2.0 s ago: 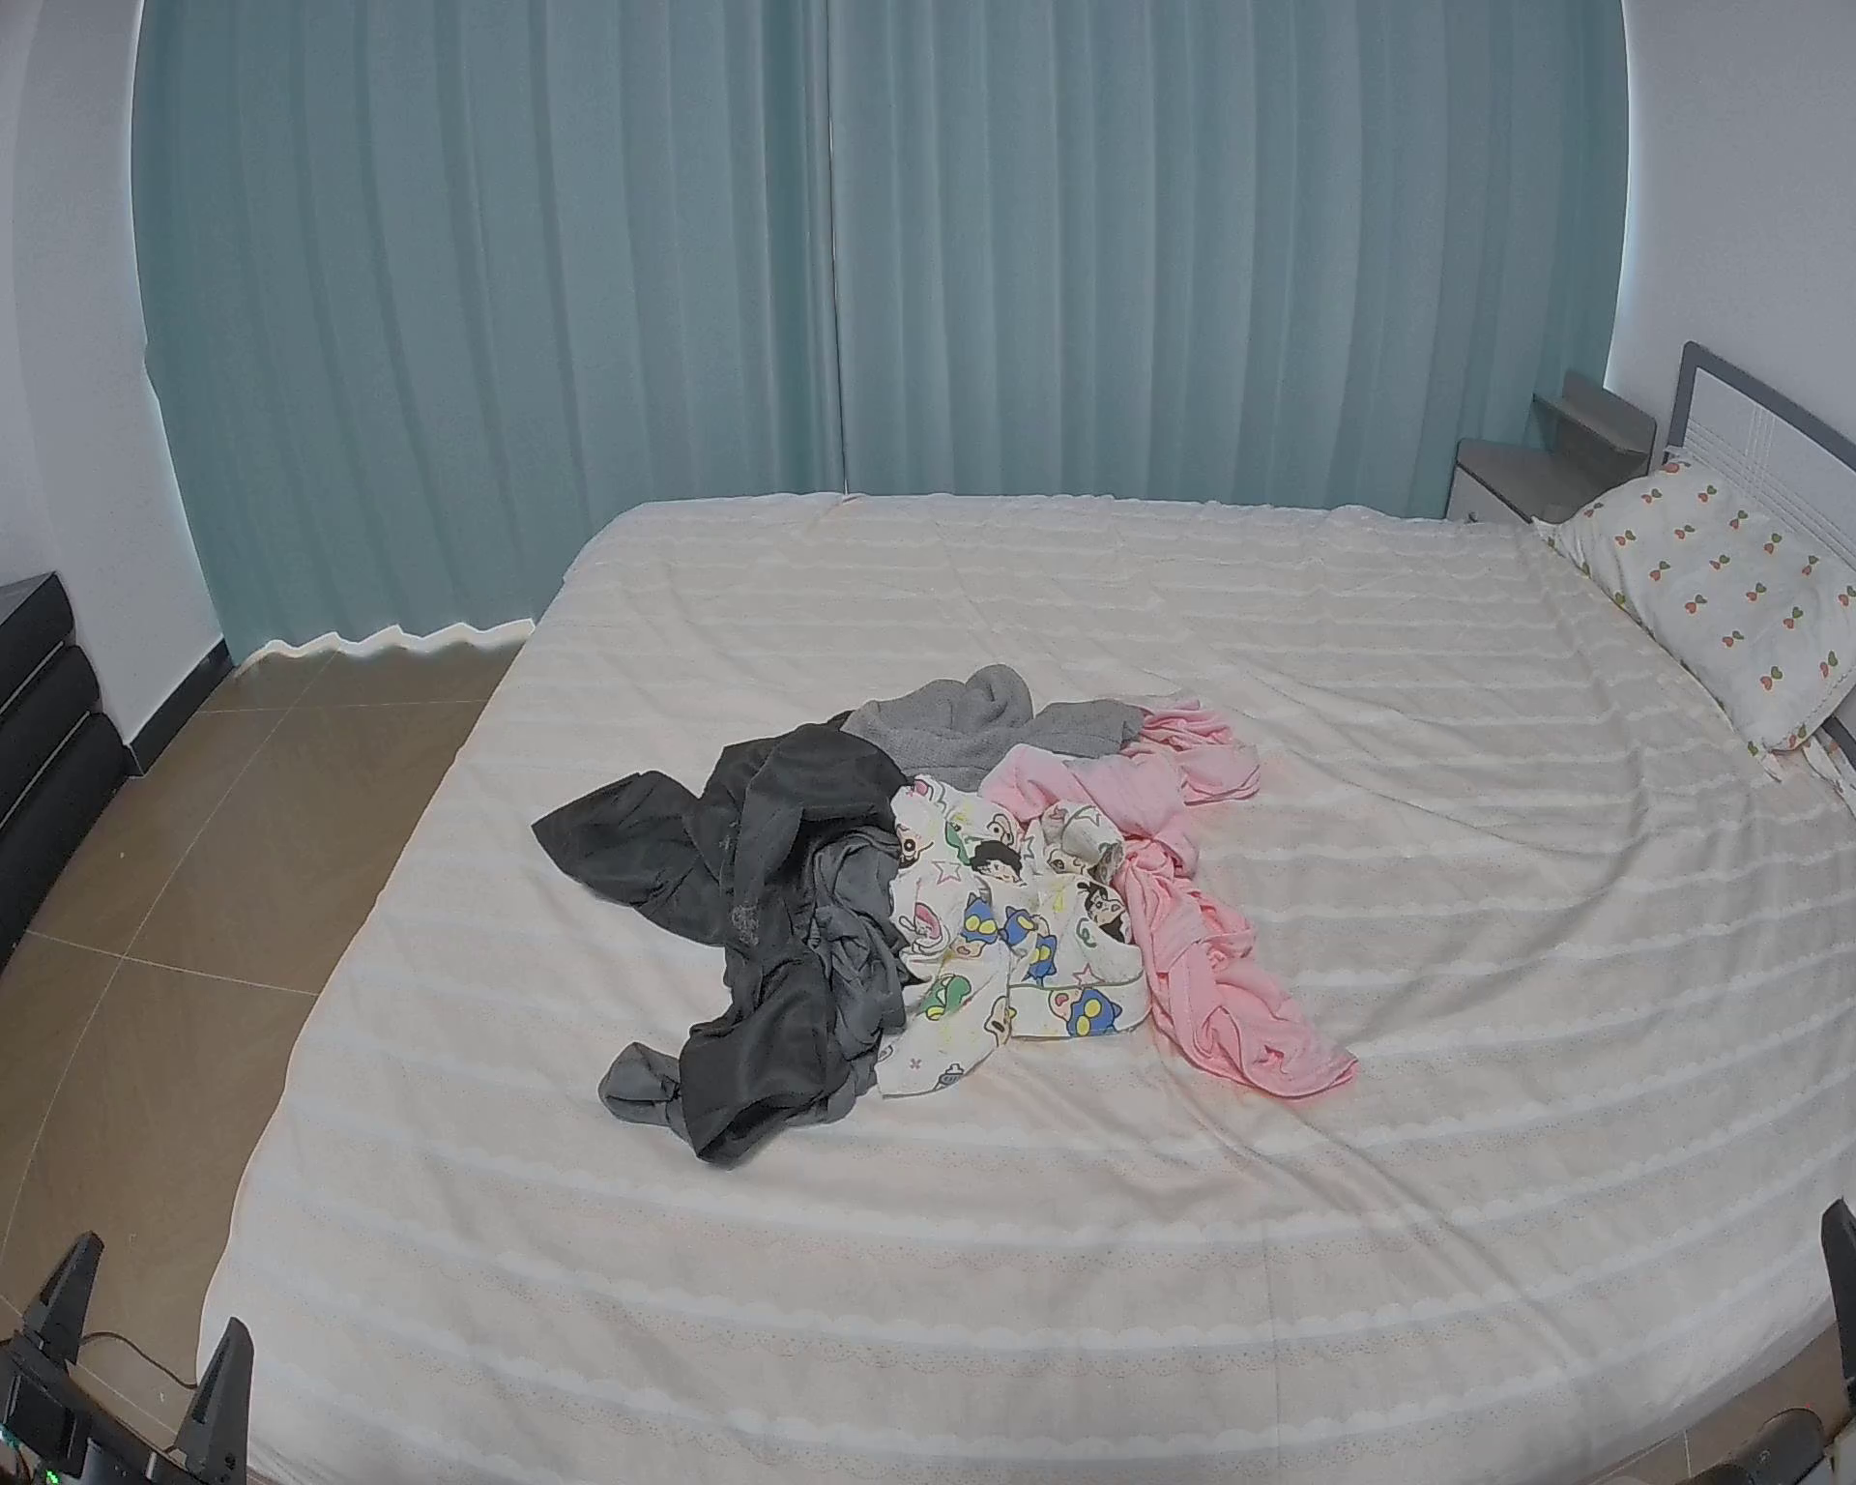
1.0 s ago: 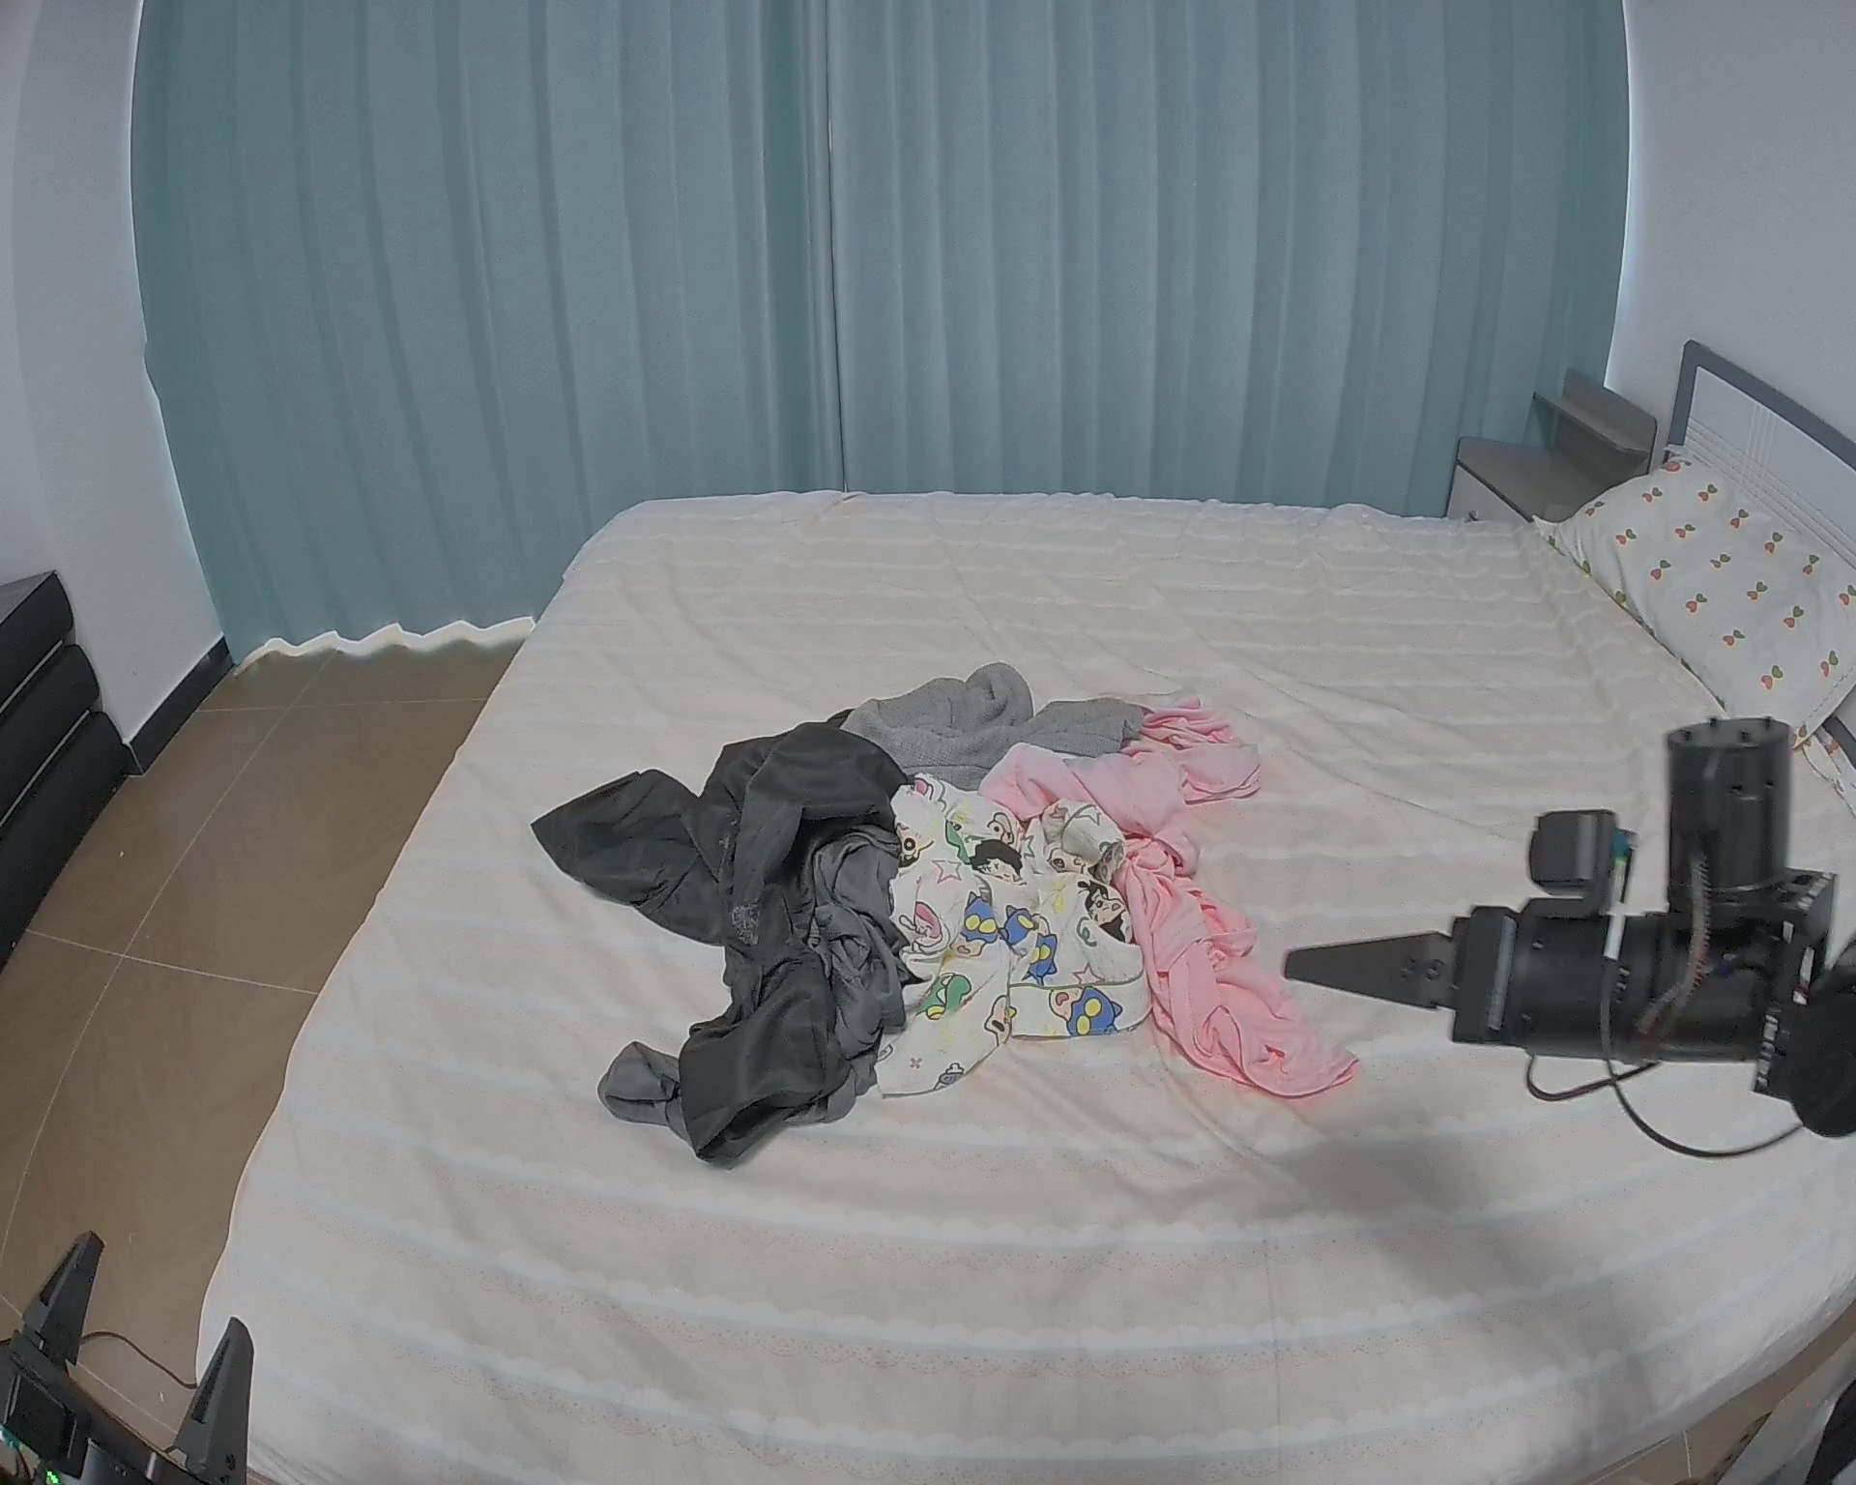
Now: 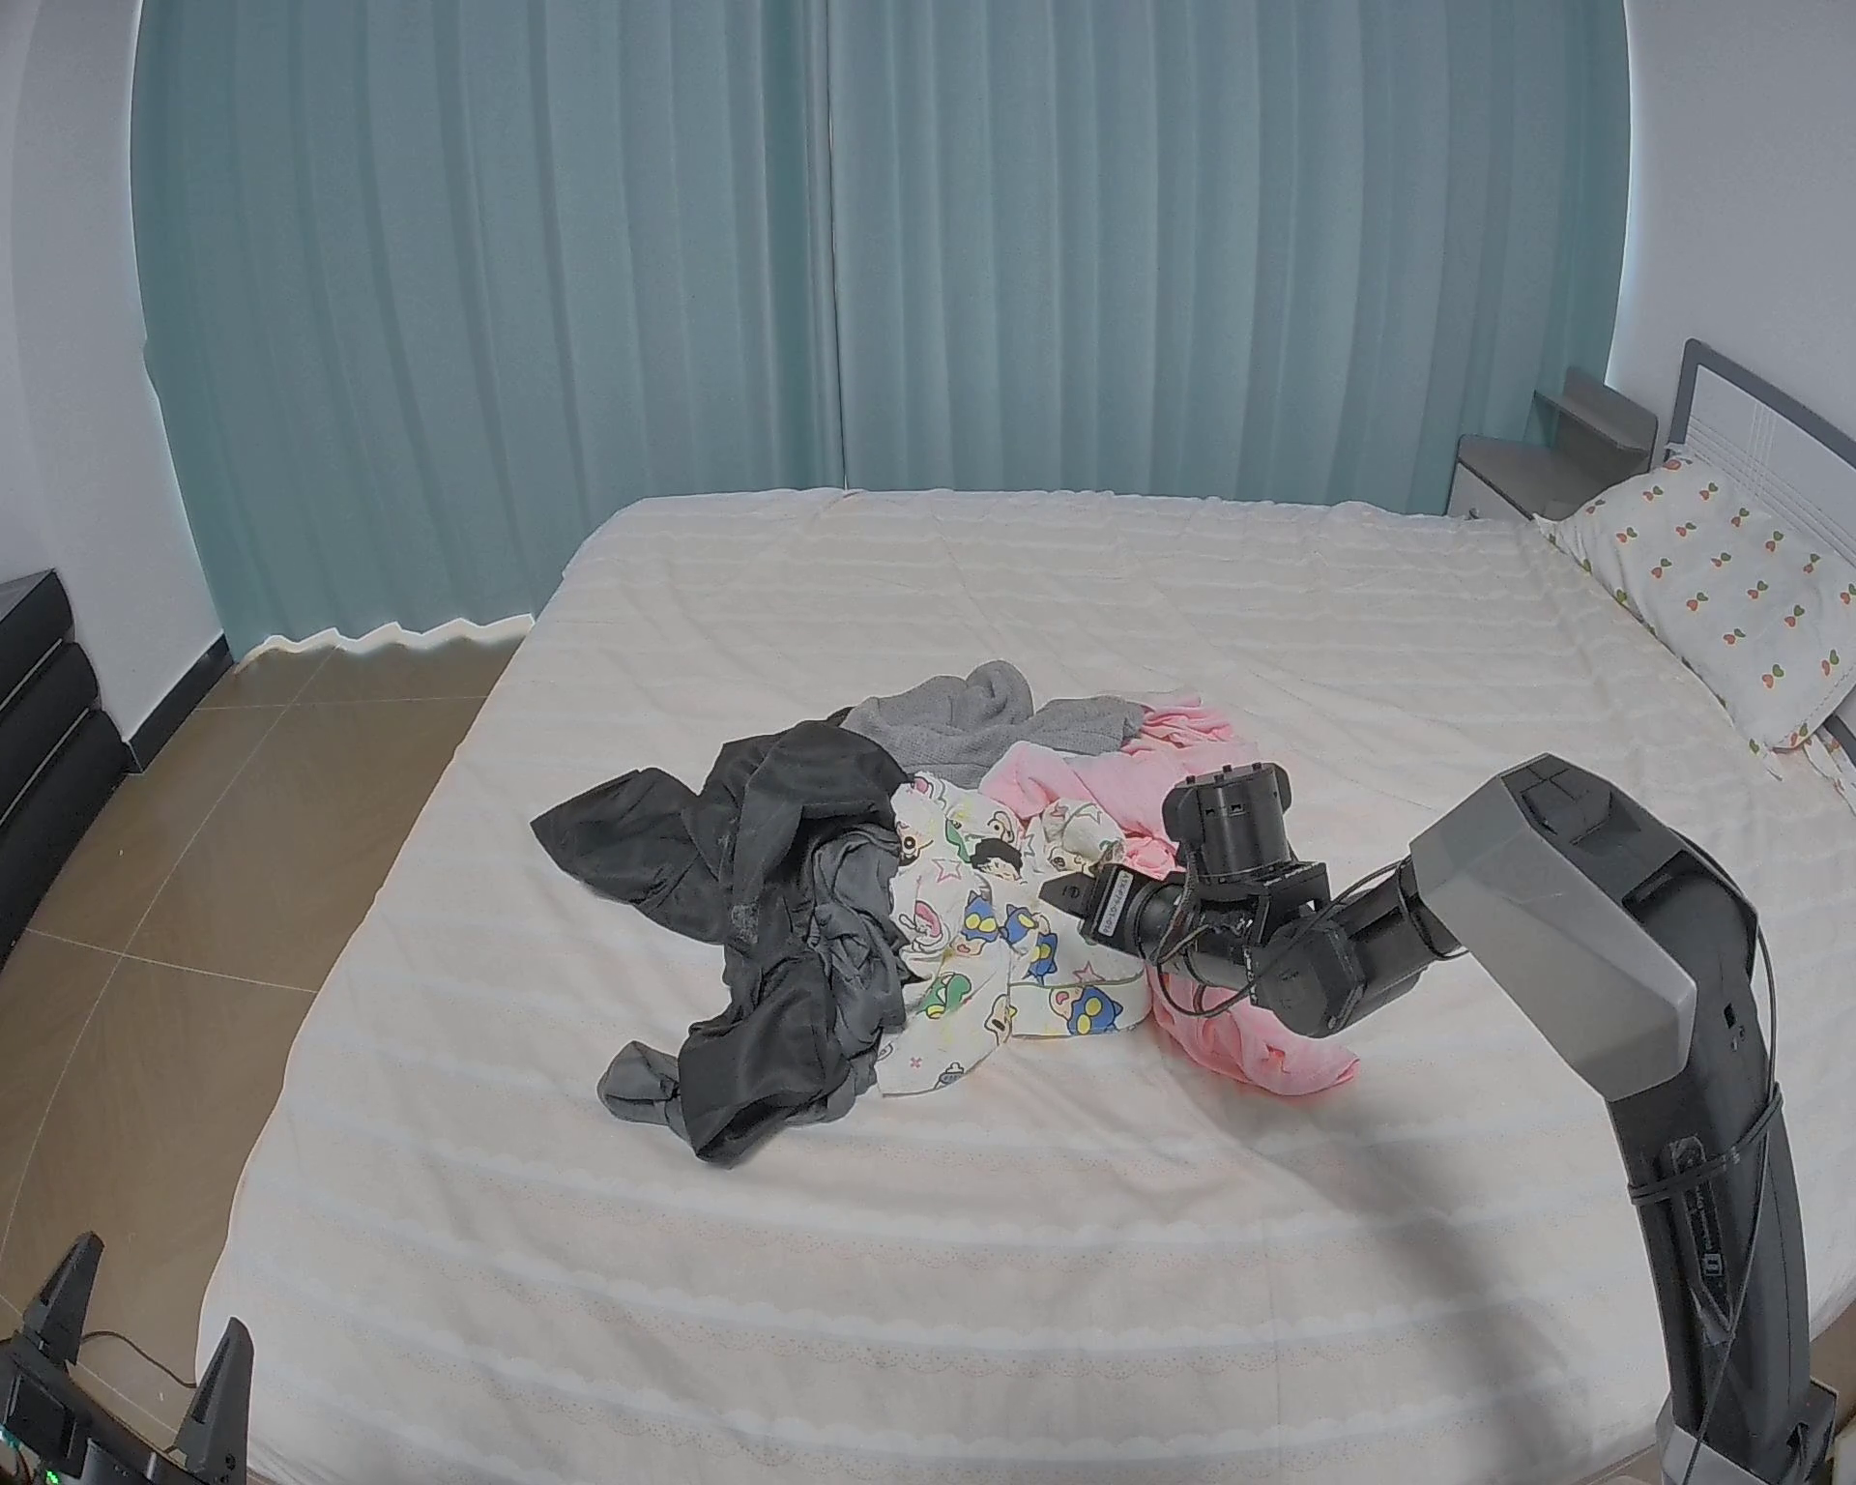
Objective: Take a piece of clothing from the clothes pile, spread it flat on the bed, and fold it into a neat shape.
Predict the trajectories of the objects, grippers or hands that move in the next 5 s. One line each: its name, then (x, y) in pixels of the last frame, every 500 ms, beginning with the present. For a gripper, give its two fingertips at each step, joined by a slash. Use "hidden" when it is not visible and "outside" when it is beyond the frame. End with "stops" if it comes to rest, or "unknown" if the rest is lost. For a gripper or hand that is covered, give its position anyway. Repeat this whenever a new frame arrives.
white cartoon-print pajama shirt: (1003, 928) (1003, 928) (1007, 932) (1028, 958) (1060, 997) (1092, 1037) (1105, 1053) (1105, 1053) (1105, 1027) (1114, 994) (1127, 966)
robot's left gripper: (102, 1241)/(238, 1323) (101, 1241)/(238, 1323) (102, 1241)/(238, 1323) (101, 1241)/(238, 1323) (102, 1241)/(238, 1323) (102, 1241)/(238, 1323) (101, 1241)/(238, 1323) (102, 1241)/(238, 1323) (101, 1241)/(238, 1323) (96, 1234)/(236, 1321) (50, 997)/(130, 1096)
robot's right gripper: (1050, 895)/(1153, 936) (1035, 916)/(1117, 942) (1099, 950)/(1104, 952) (1115, 981)/(1120, 982) (1227, 1053)/(1231, 1054) (1287, 1229)/(1292, 1227) (1231, 1283)/(1330, 1249) (1230, 1265)/(1246, 1259) (1244, 1207)/(1248, 1205) (1321, 1029)/(1324, 1027) (1291, 857)/(1294, 855)

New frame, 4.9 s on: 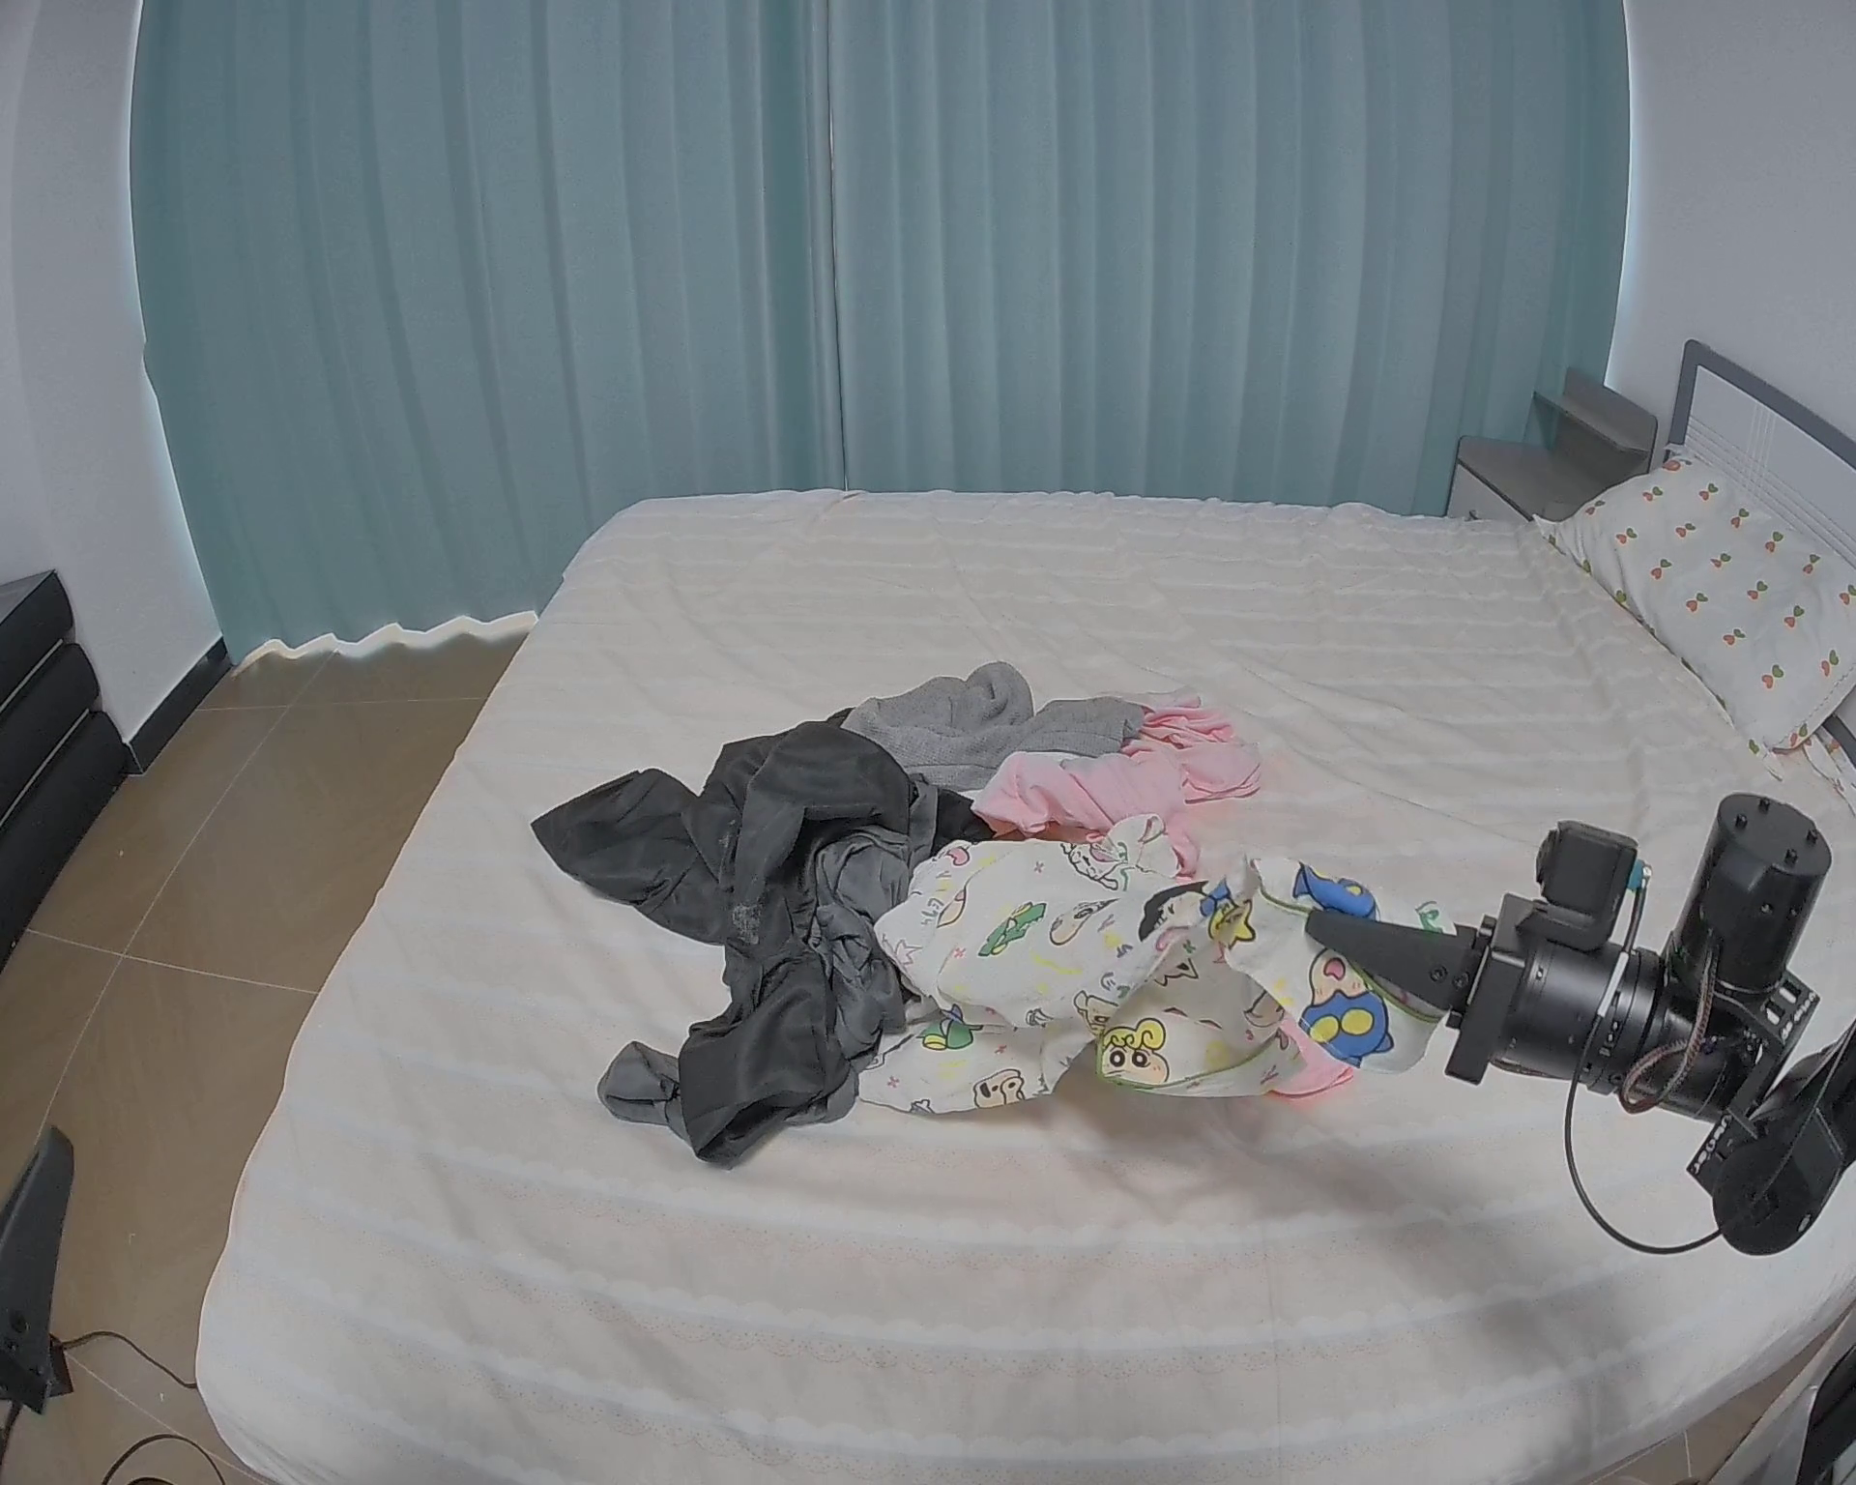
white cartoon-print pajama shirt: (1125, 974) (1135, 933) (1145, 937) (1145, 958) (1143, 964) (1165, 959) (1183, 964) (1123, 884) (1063, 804) (1019, 757) (1034, 783)
robot's left gripper: outside/(72, 1116) (387, 1030)/(500, 1131) (766, 1077)/(902, 1150) (890, 1084)/(1034, 1110) (881, 1142)/(1017, 1164) (919, 1186)/(967, 1194) (839, 1080)/(845, 1080) (726, 781)/(732, 778) (589, 363)/(594, 358) (590, 537)/(596, 533) (585, 554)/(591, 550)
robot's right gripper: (1307, 899)/(1310, 897) (1242, 741)/(1245, 740) (1185, 725)/(1188, 725) (1153, 717)/(1155, 718) (1164, 694)/(1166, 696) (1198, 679)/(1200, 681) (1358, 689)/(1360, 692) (1458, 582)/(1461, 586) (1465, 334)/(1467, 340) (1446, 468)/(1449, 474) (1447, 525)/(1450, 530)

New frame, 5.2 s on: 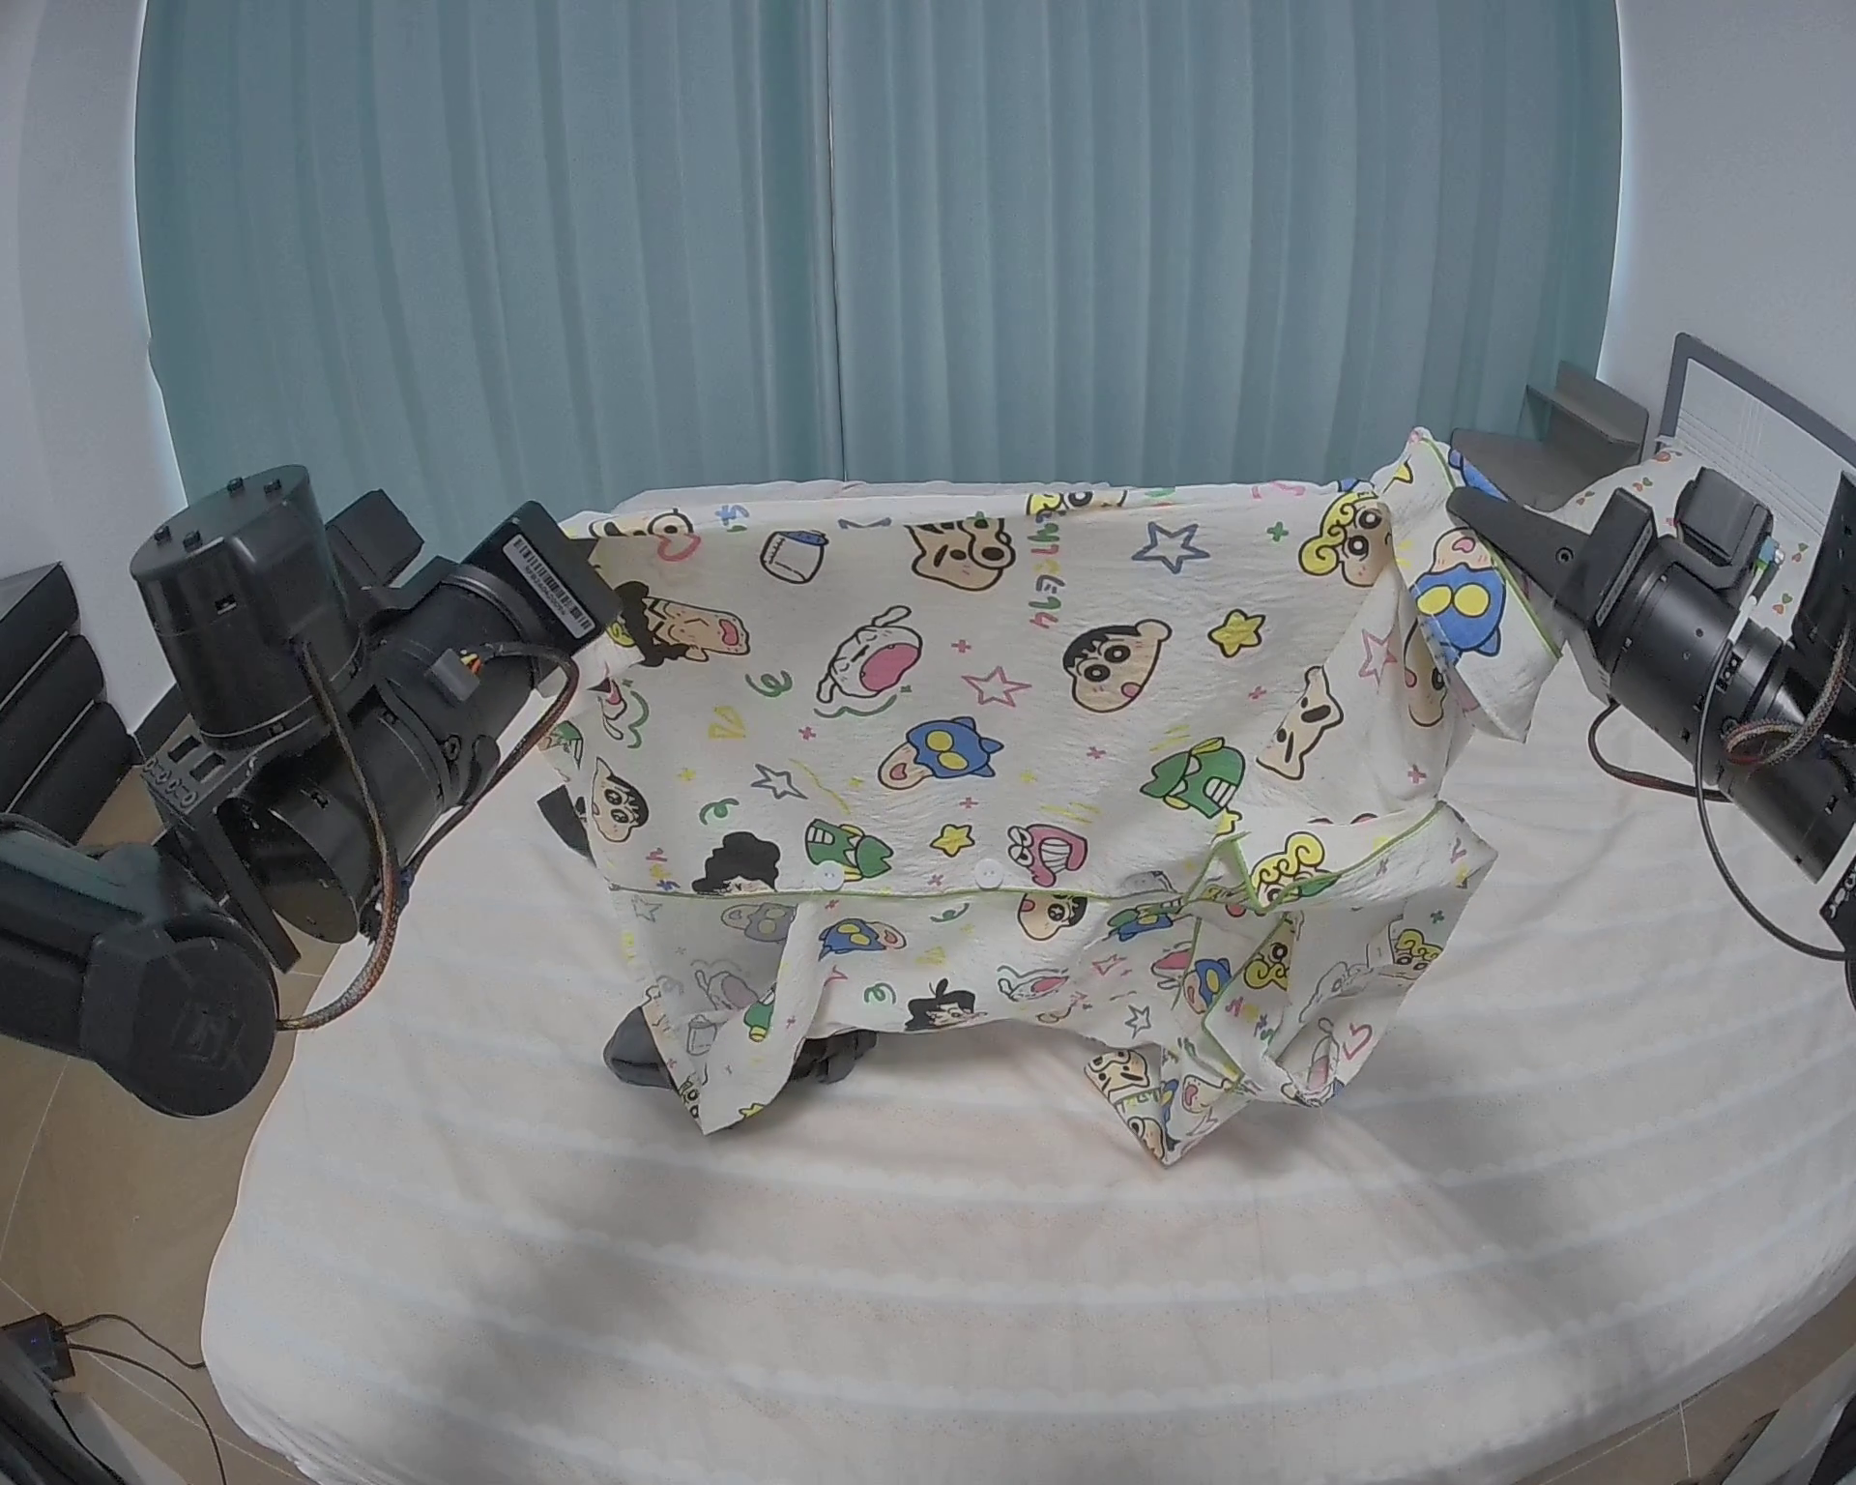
white cartoon-print pajama shirt: (1038, 777) (1044, 731) (1069, 773) (1093, 816) (1115, 842) (1134, 844) (1153, 846) (1160, 872) (1169, 880) (1139, 870) (1079, 864)
robot's left gripper: (571, 535)/(577, 530) (537, 506)/(542, 501) (558, 521)/(563, 516) (636, 527)/(642, 521) (698, 555)/(704, 550) (721, 553)/(727, 547) (755, 578)/(762, 573) (757, 599)/(764, 594) (736, 636)/(743, 630) (652, 603)/(658, 597) (508, 511)/(512, 504)
robot's right gripper: (1463, 490)/(1466, 495) (1503, 379)/(1505, 385) (1480, 423)/(1482, 429) (1501, 392)/(1503, 398) (1549, 388)/(1551, 394) (1588, 395)/(1590, 401) (1595, 410)/(1597, 416) (1584, 460)/(1586, 465) (1594, 537)/(1596, 542) (1681, 493)/(1681, 498) (1735, 504)/(1734, 509)

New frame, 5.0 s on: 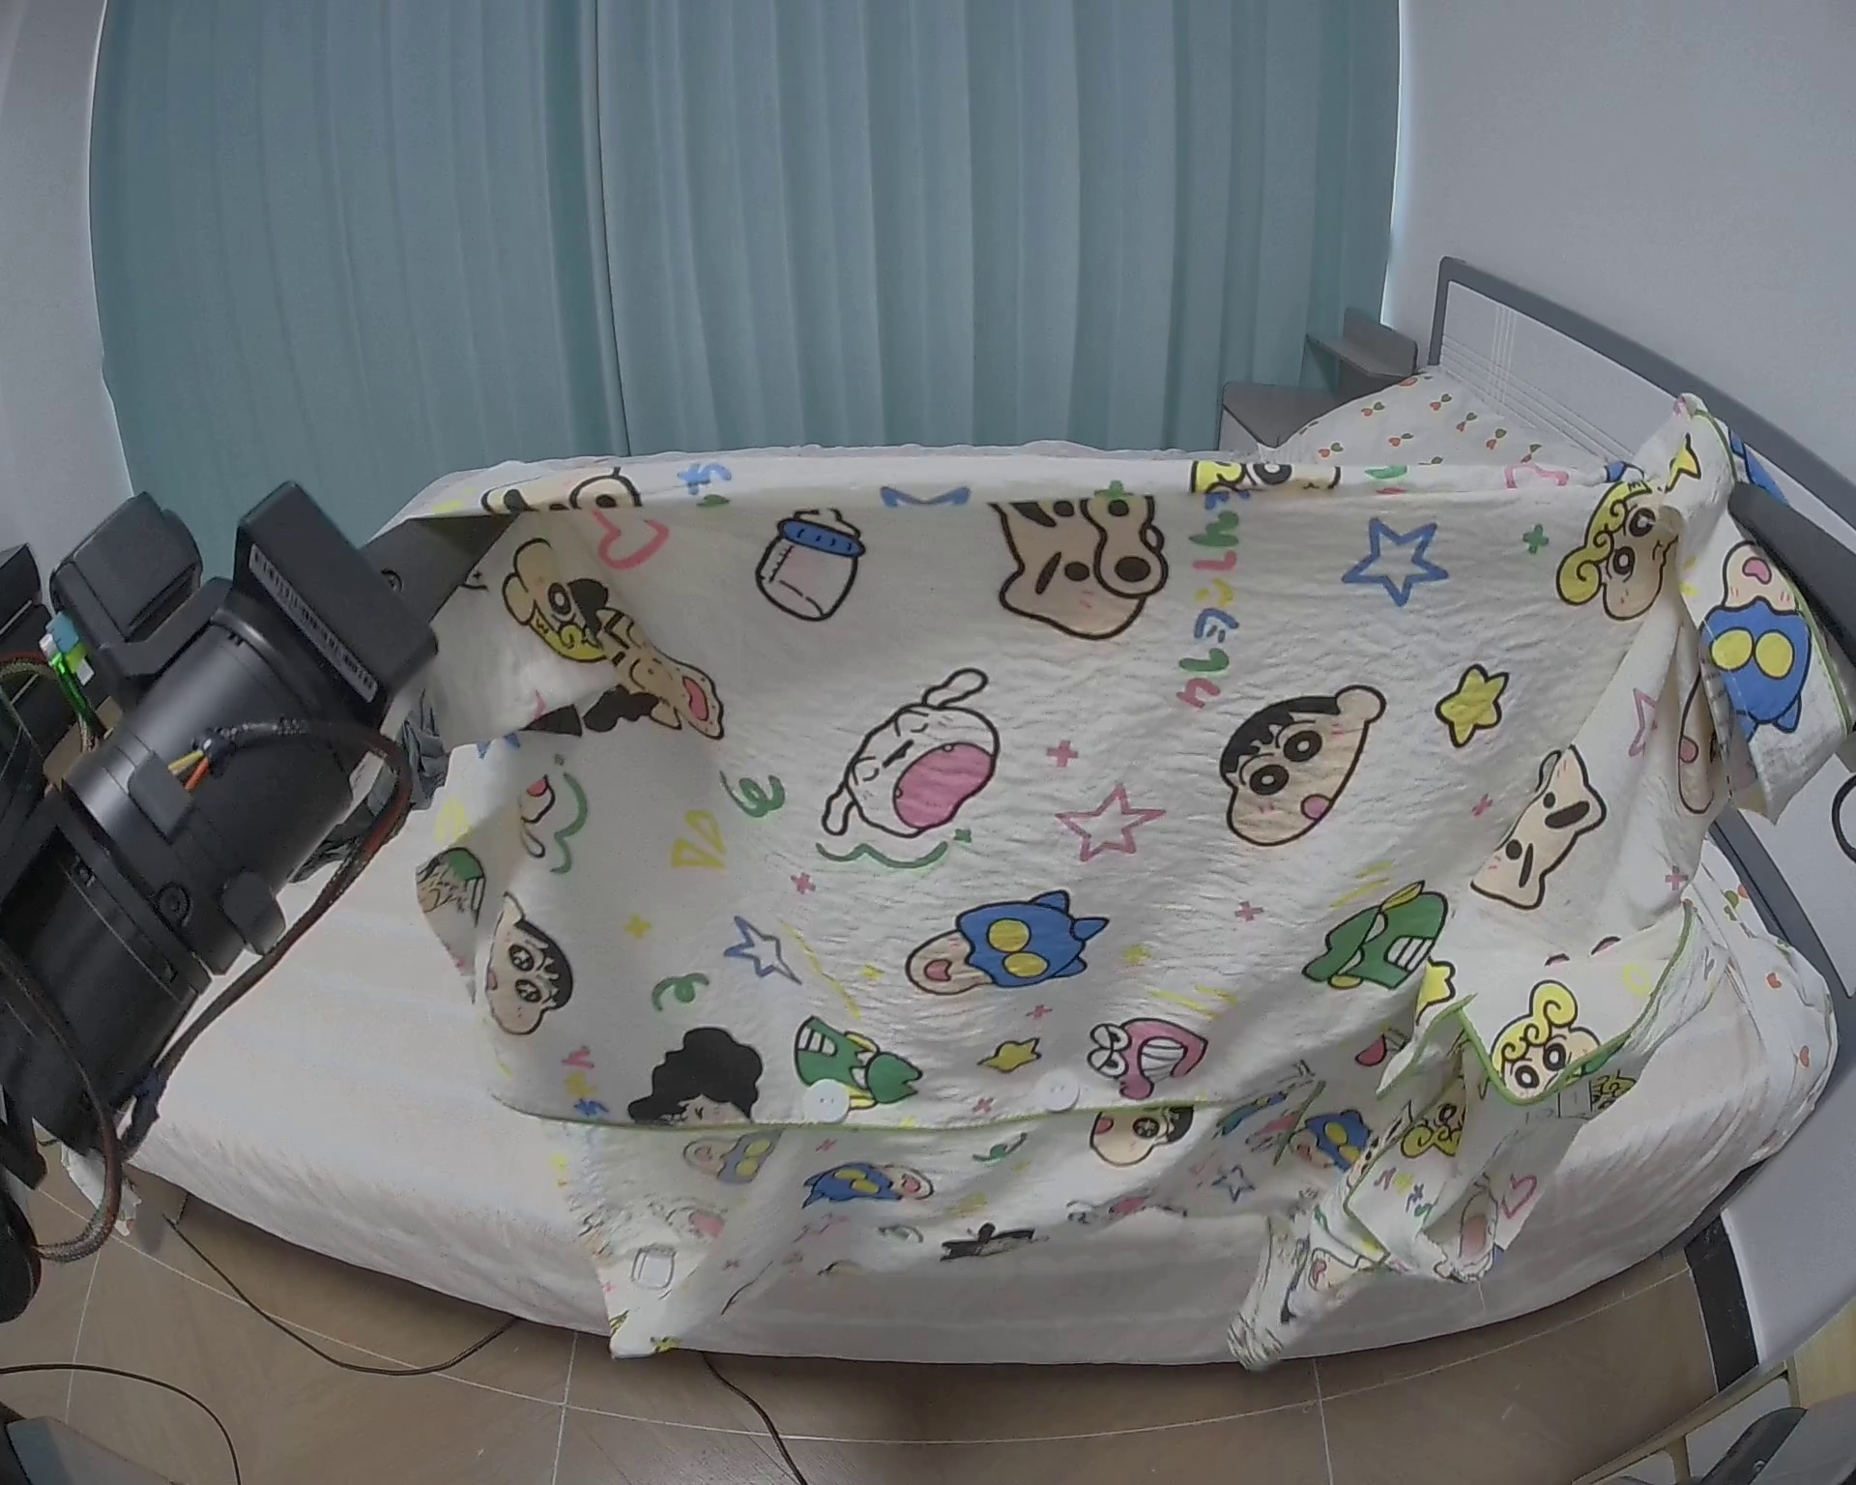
white cartoon-print pajama shirt: (1079, 864) (1081, 978) (1090, 983) (1081, 959) (1083, 968) (1082, 961) (1070, 937) (1046, 978) (1057, 1036) (1083, 1031) (1068, 1068)
robot's left gripper: (508, 511)/(512, 504) (509, 655)/(514, 650) (626, 713)/(632, 709) (640, 610)/(646, 606) (548, 640)/(554, 634) (548, 668)/(553, 663) (481, 640)/(486, 635) (409, 676)/(414, 670) (544, 737)/(550, 733) (672, 752)/(678, 748) (751, 735)/(756, 732)
robot's right gripper: (1735, 504)/(1734, 509) (1650, 600)/(1650, 604) (1553, 651)/(1555, 655) (1528, 608)/(1531, 611) (1581, 613)/(1581, 616) (1612, 607)/(1612, 610) (1665, 592)/(1665, 594) (1700, 609)/(1698, 610) (1568, 653)/(1569, 655) (1496, 684)/(1498, 687) (1430, 703)/(1432, 705)

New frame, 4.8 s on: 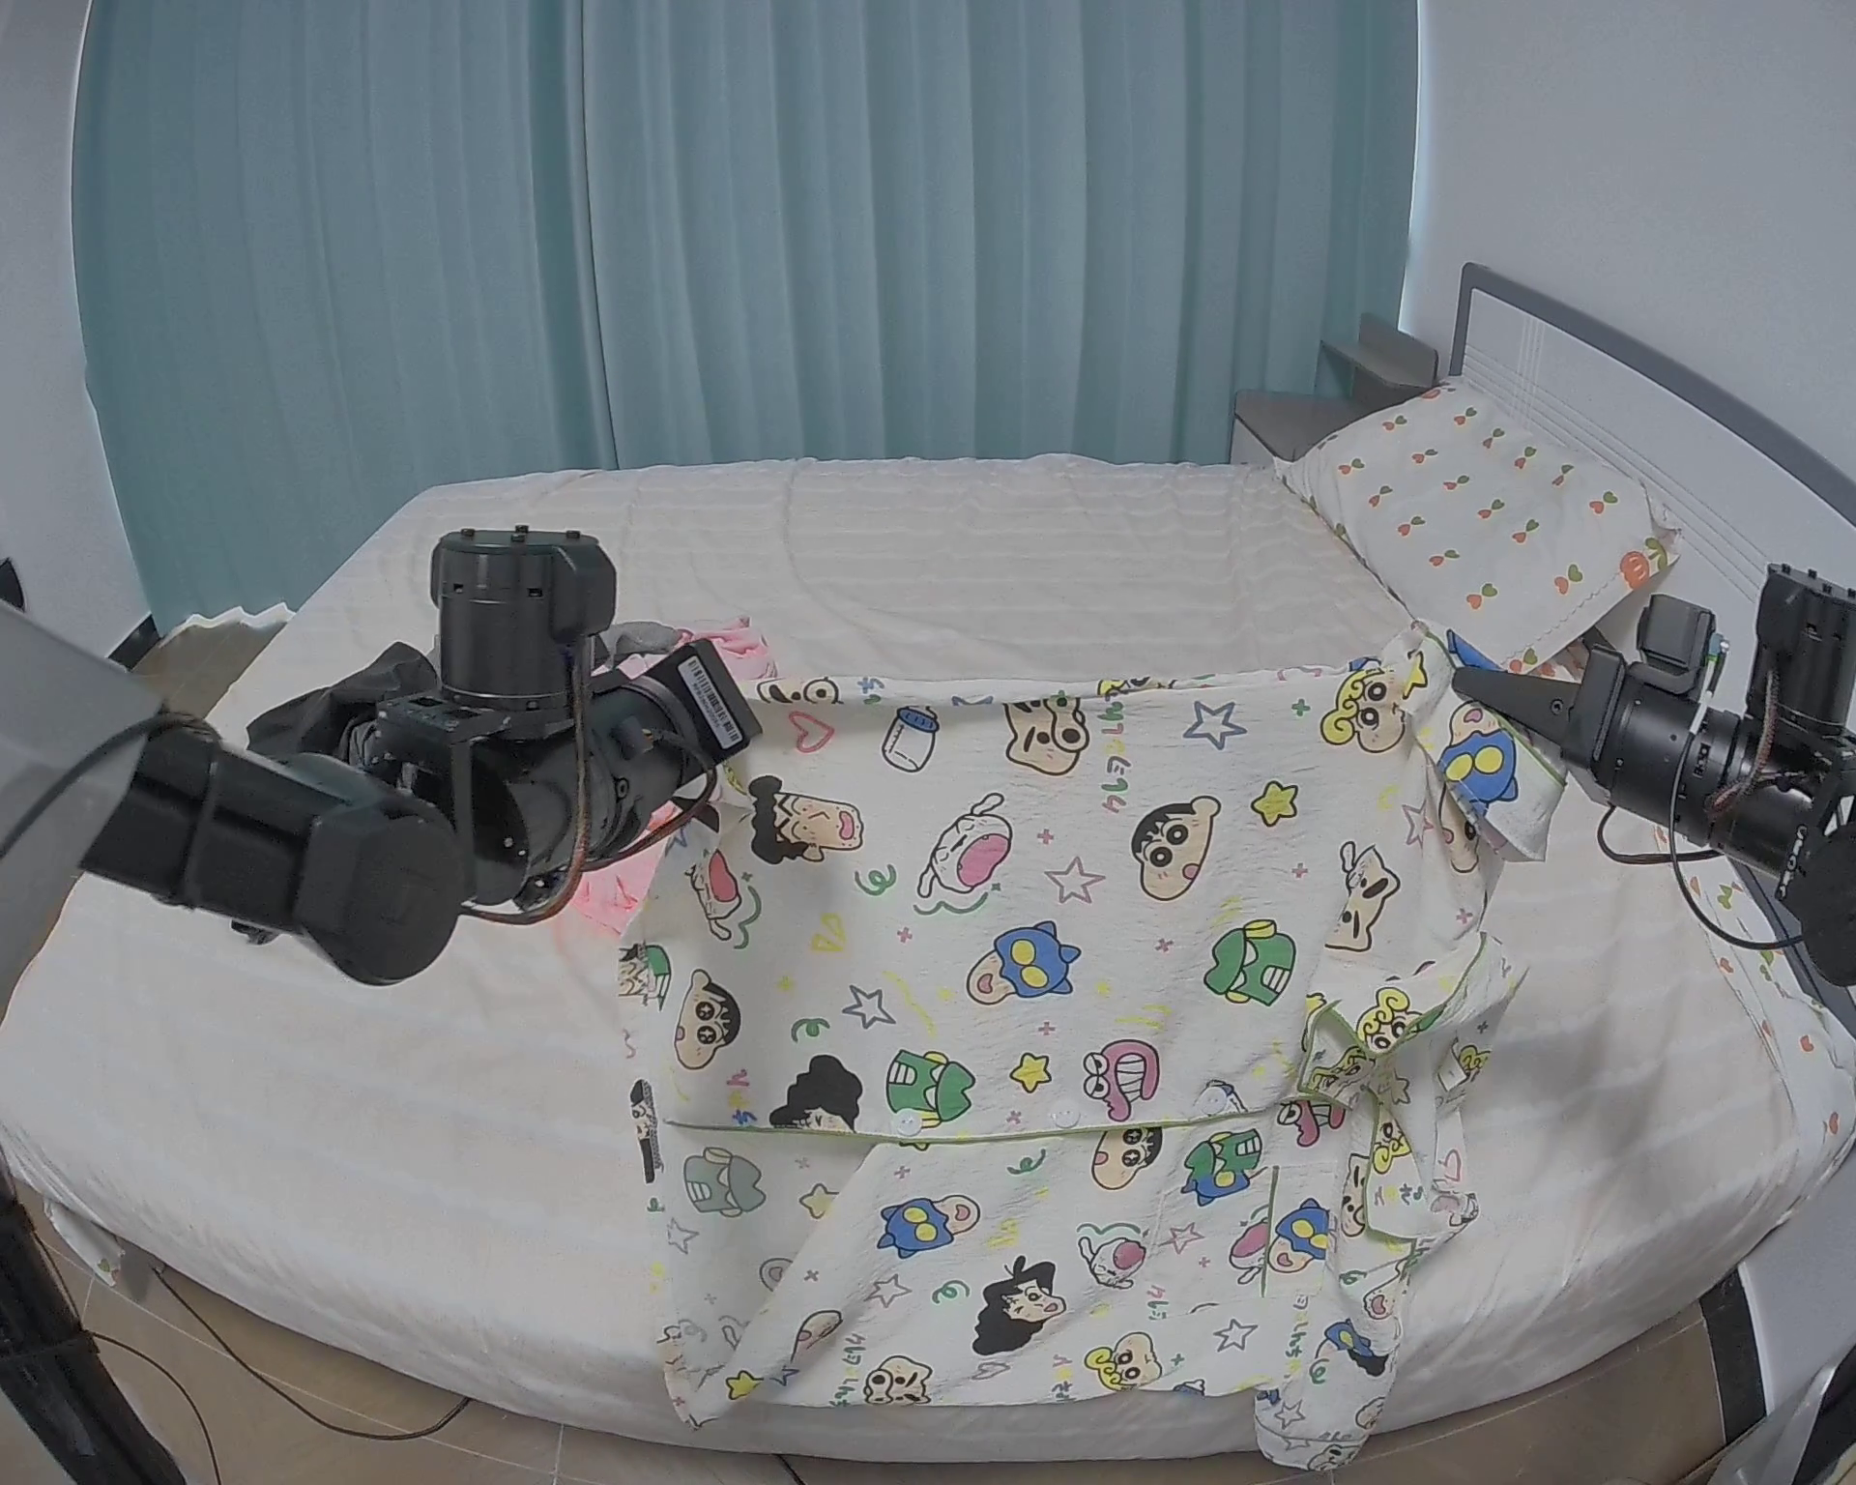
white cartoon-print pajama shirt: (1067, 1041) (1070, 1108) (1068, 1129) (1072, 1151) (1076, 1165) stops
robot's left gripper: (717, 715)/(723, 711) (789, 797)/(795, 795) (799, 813)/(806, 809) (703, 845)/(805, 791) (676, 863)/(776, 806) (651, 856)/(752, 788) (641, 863)/(741, 792) (633, 899)/(735, 823) (619, 1003)/(699, 897) (632, 1033)/(702, 925) (636, 1056)/(708, 950)
robot's right gripper: (1458, 682)/(1460, 684) (1388, 753)/(1391, 755) (1351, 778)/(1361, 784) (1323, 780)/(1390, 825) (1340, 765)/(1384, 851) (1390, 746)/(1416, 851) (1408, 778)/(1426, 885) (1426, 835)/(1477, 924) (1439, 1015)/(1507, 1059) (1396, 1047)/(1476, 1076) (1402, 1060)/(1448, 1075)

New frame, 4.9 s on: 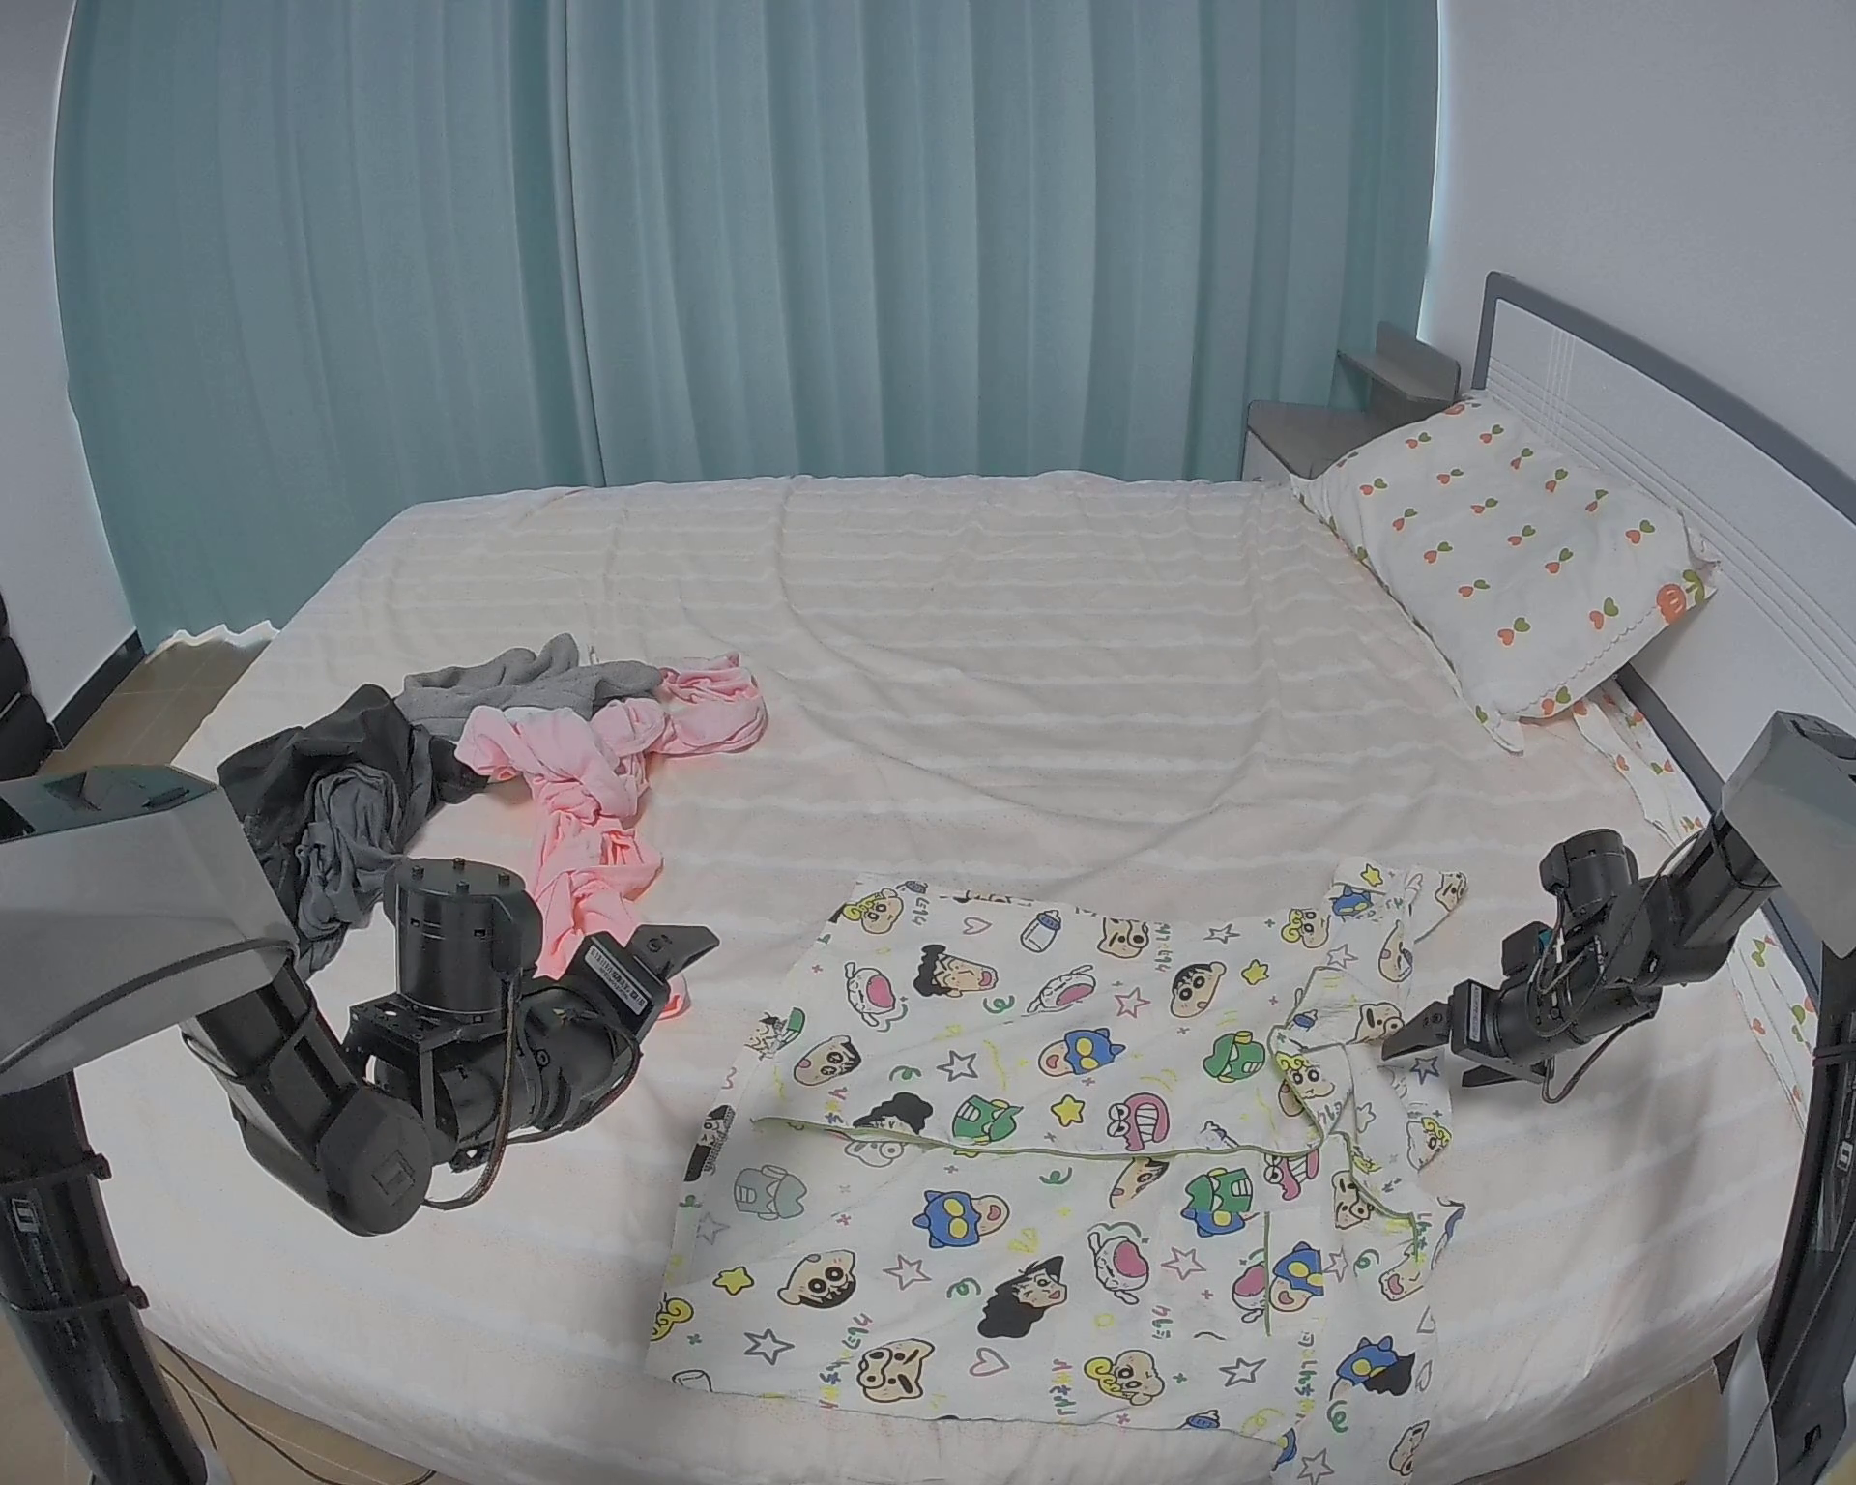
white cartoon-print pajama shirt: (1079, 1166) (1086, 1166) (1097, 1165) (1114, 1162) stops
robot's left gripper: (636, 1053)/(707, 947) (630, 1057)/(702, 952) (631, 1058)/(704, 954) (632, 1057)/(704, 952) (641, 1066)/(715, 962) (682, 1156)/(778, 1073) (689, 1269)/(815, 1222) (733, 1316)/(866, 1267) (833, 1339)/(846, 1336) (744, 1337)/(750, 1336) (708, 1295)/(714, 1294)
robot's right gripper: (1390, 1055)/(1460, 1079) (1438, 1063)/(1441, 1064) (1516, 1020)/(1519, 1021) (1554, 1014)/(1557, 1015) (1553, 1035)/(1566, 1039) (1498, 1018)/(1579, 1053) (1431, 993)/(1505, 1038) (1403, 1046)/(1478, 1087) (1402, 1047)/(1475, 1086) (1394, 1070)/(1468, 1105) (1355, 1166)/(1440, 1174)

